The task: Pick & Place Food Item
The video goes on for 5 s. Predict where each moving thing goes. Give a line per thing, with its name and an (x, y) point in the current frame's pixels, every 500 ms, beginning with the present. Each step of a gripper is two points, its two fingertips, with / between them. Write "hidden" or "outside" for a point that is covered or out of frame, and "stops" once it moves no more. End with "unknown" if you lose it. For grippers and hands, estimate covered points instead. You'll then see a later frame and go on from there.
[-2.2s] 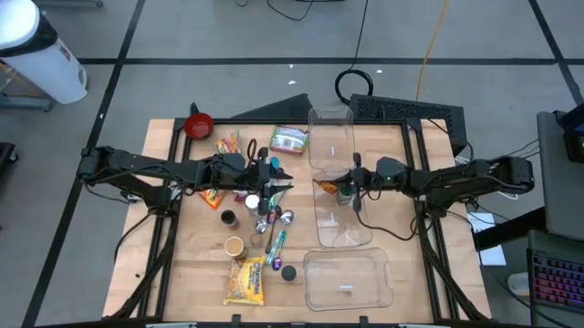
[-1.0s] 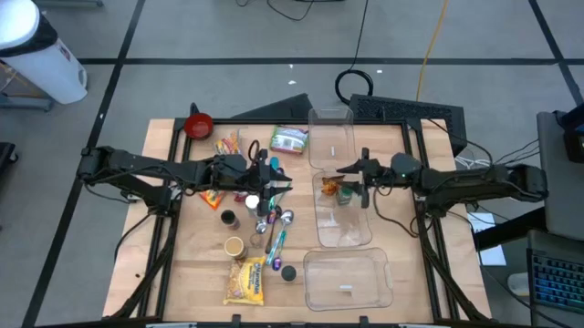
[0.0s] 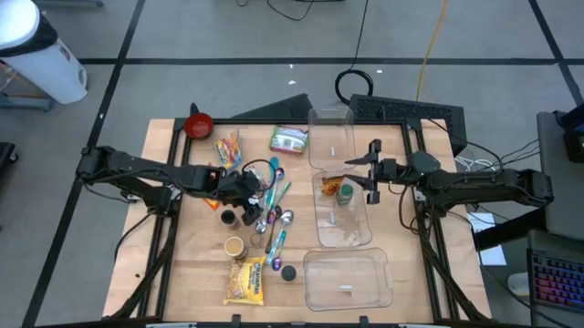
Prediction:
white-lidded spice jar: (254, 205) (254, 205) (254, 205) (254, 205) (254, 204) (271, 192) (289, 186) (301, 189) (313, 186) (328, 186) (322, 191)
robot's left gripper: (252, 193)/(261, 209) (253, 195)/(260, 210) (245, 194)/(251, 210) (247, 194)/(252, 210) (253, 197)/(255, 209) (271, 182)/(275, 195) (290, 175)/(293, 190) (299, 184)/(302, 198) (290, 172)/(298, 200) (299, 172)/(300, 196) (307, 176)/(307, 200)
robot's right gripper: (344, 173)/(344, 162) (343, 174)/(344, 163) (343, 174)/(343, 164) (343, 174)/(343, 164) (343, 174)/(343, 164) (338, 181)/(338, 167) (309, 200)/(308, 181) (298, 203)/(298, 186) (309, 194)/(309, 181) (322, 197)/(320, 183) (312, 202)/(309, 189)

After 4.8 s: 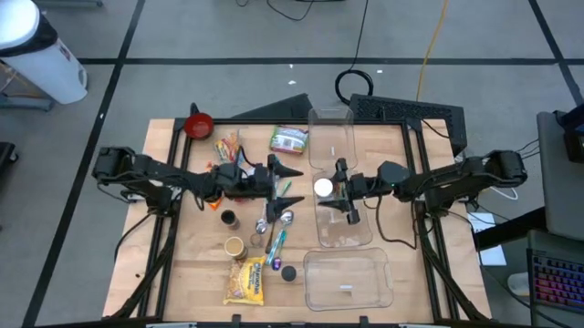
white-lidded spice jar: (325, 190) (317, 192) (312, 193) (316, 195) (317, 195) (315, 196) (315, 194) stops
robot's left gripper: (304, 174)/(305, 197) (318, 182)/(319, 206) (326, 185)/(327, 203) (327, 190)/(327, 209) (327, 191)/(327, 209) (321, 191)/(322, 205) stops
robot's right gripper: (317, 201)/(315, 188) (308, 207)/(305, 194) (308, 205)/(306, 192) (310, 204)/(308, 191) (311, 206)/(310, 192) (326, 205)/(324, 182) (329, 198)/(328, 174) (317, 195)/(316, 172) (316, 197)/(314, 184) (317, 200)/(315, 177) (313, 197)/(312, 181)

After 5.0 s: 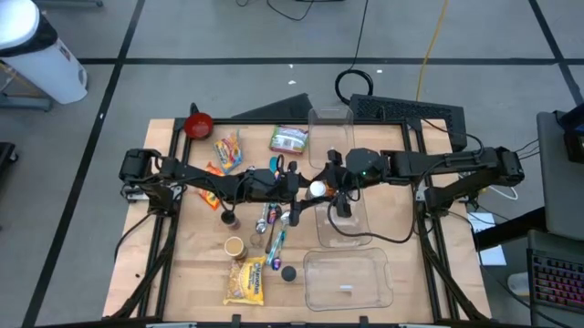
white-lidded spice jar: (316, 191) (321, 189) (325, 195) (329, 201) (333, 208) (330, 200) (329, 197) stops
robot's left gripper: (322, 188)/(323, 202) (321, 184)/(323, 205) (311, 177)/(312, 203) (309, 177)/(310, 204) (309, 177)/(310, 204) (308, 178)/(310, 204) (308, 178)/(310, 204) (308, 178)/(310, 204) (274, 188)/(272, 218) (247, 192)/(245, 220) (249, 189)/(251, 212)
robot's right gripper: (313, 197)/(312, 181) (319, 193)/(318, 179) (344, 192)/(343, 178) (350, 209)/(348, 197) (330, 211)/(329, 199) (326, 201)/(326, 189) (327, 199)/(327, 187) (327, 203)/(329, 180) (343, 209)/(341, 180) (348, 224)/(342, 194) (348, 224)/(342, 195)

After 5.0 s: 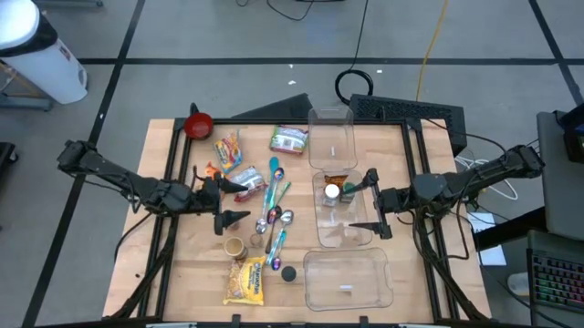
black-lidded spice jar: (230, 220) (230, 220) (230, 220) (230, 220) (230, 220) (248, 210) (272, 203) (290, 207) (307, 212) (323, 217) (336, 223)
robot's left gripper: (249, 189)/(251, 212) (230, 191)/(239, 211) (221, 204)/(232, 223) (225, 205)/(235, 225) (226, 210)/(232, 223) (238, 204)/(242, 216) (286, 199)/(288, 213) (306, 207)/(306, 222) (307, 209)/(306, 224) (294, 188)/(294, 215) (297, 186)/(298, 208)
robot's right gripper: (348, 224)/(342, 195) (347, 225)/(341, 196) (347, 225)/(341, 196) (347, 225)/(341, 196) (347, 225)/(341, 196) (344, 226)/(338, 198) (314, 225)/(312, 198) (305, 229)/(302, 204) (305, 220)/(304, 211) (325, 224)/(323, 214) (342, 236)/(337, 227)

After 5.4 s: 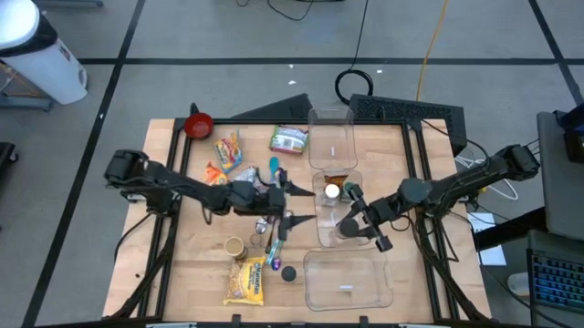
black-lidded spice jar: (347, 229) (343, 220) (340, 213) (340, 212) (340, 212) (335, 211) (329, 209) stops
robot's left gripper: (317, 195)/(317, 215) (334, 198)/(335, 219) (333, 205)/(331, 227) (332, 203)/(331, 226) (332, 199)/(332, 225) (332, 198)/(332, 223) (332, 198)/(333, 217) (330, 201)/(331, 211) stops
robot's right gripper: (341, 235)/(337, 226) (335, 226)/(332, 216) (335, 217)/(333, 208) (336, 217)/(334, 208) (335, 217)/(333, 208) (325, 216)/(324, 206) (321, 214)/(320, 204) (330, 215)/(329, 200) (346, 218)/(343, 200) (340, 215)/(339, 196) (328, 213)/(330, 193)

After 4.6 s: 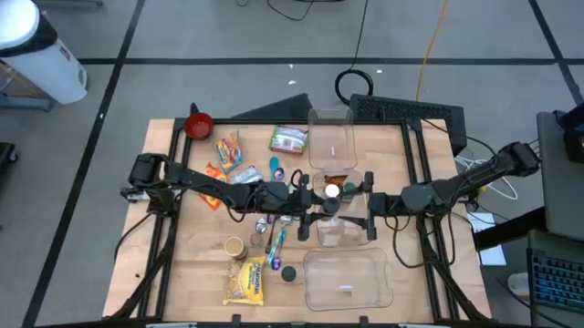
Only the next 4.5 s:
black-lidded spice jar: (329, 209) (329, 208) (328, 208) (328, 208) (337, 207) (342, 208) (343, 209) (346, 209) (350, 209) (351, 210)
robot's left gripper: (332, 205)/(333, 214) (330, 205)/(331, 214) (330, 204)/(331, 214) (330, 200)/(331, 217) (323, 188)/(324, 216) (316, 179)/(318, 207) stops
robot's right gripper: (338, 217)/(337, 196) (327, 213)/(328, 193) (326, 212)/(327, 198) (326, 212)/(327, 198) (338, 209)/(338, 196) (340, 210)/(342, 197) (343, 212)/(343, 200) (345, 212)/(346, 200) (350, 211)/(351, 199) (351, 212)/(351, 200)

